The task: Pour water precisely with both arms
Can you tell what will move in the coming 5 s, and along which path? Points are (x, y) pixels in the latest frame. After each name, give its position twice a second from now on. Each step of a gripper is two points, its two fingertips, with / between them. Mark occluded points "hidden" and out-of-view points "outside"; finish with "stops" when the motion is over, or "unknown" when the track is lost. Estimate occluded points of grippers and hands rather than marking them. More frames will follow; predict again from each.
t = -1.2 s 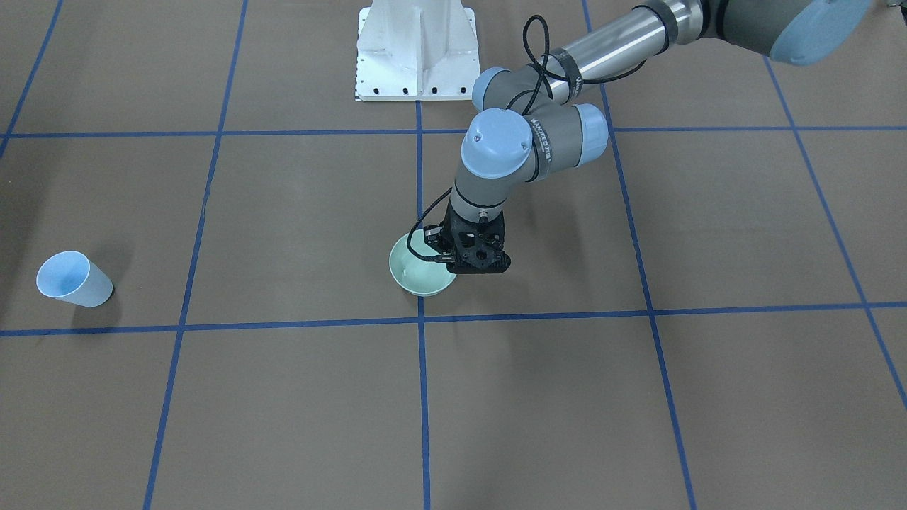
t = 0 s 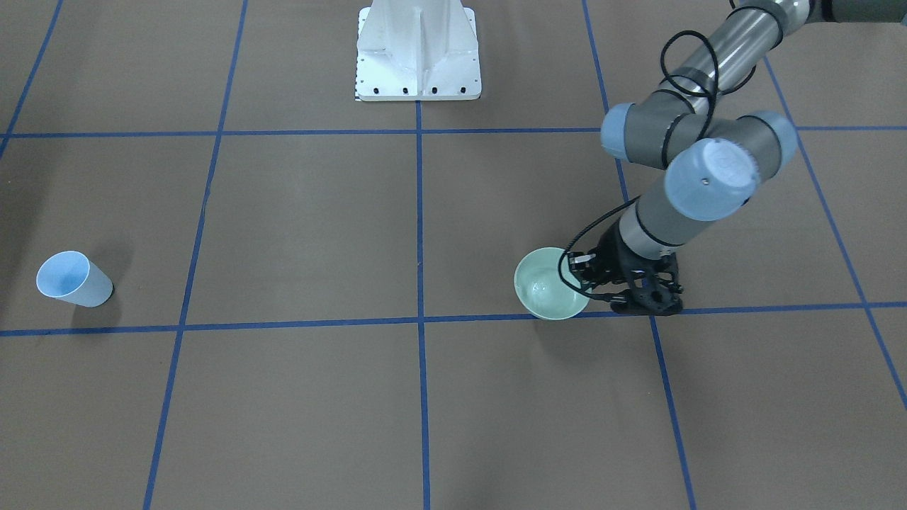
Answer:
pale green bowl: (551, 283) (648, 258) (738, 234) (746, 238) stops
robot's left gripper: (586, 285)/(585, 285) (697, 262)/(696, 262) (767, 241)/(766, 240) (776, 244)/(774, 243) (797, 252)/(769, 243) (883, 257)/(832, 246) outside outside outside stops

